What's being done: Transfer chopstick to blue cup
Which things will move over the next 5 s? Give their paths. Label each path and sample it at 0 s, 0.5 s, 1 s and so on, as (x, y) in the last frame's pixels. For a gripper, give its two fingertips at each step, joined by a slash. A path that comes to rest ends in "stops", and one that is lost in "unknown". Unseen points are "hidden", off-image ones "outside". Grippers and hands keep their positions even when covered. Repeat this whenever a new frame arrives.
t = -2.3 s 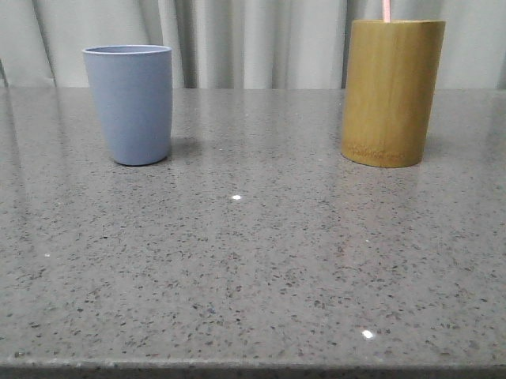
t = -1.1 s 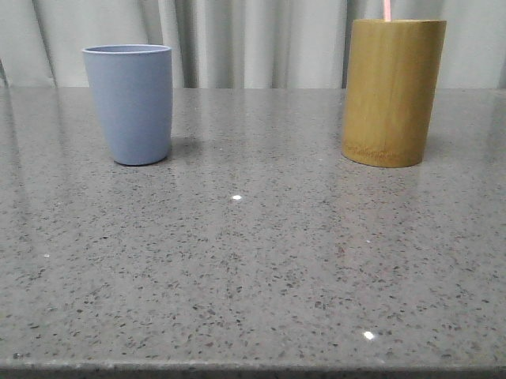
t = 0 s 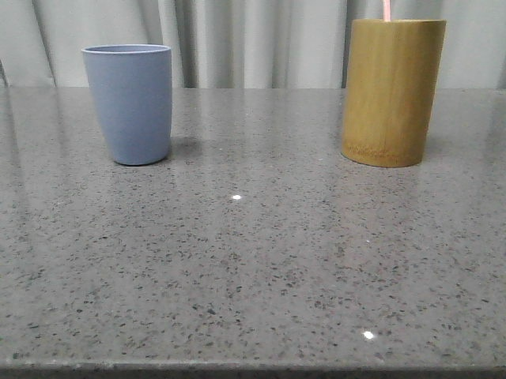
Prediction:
blue cup: (131, 104) (131, 104) (131, 104) (131, 104) (127, 103) (161, 95) (219, 90) (250, 100) (258, 103) stops
black gripper: outside outside outside (77, 65)/(123, 65) (80, 75)/(105, 73) (118, 79)/(130, 75) (177, 79)/(188, 74) (207, 86)/(229, 78) (210, 82)/(247, 69) outside outside

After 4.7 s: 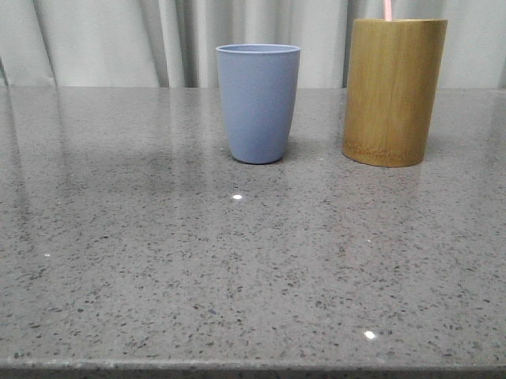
pink chopstick: (388, 46) (388, 46) (388, 46) (388, 46) (388, 46) (386, 39) (387, 23) hidden (255, 2) (252, 30) (244, 47)

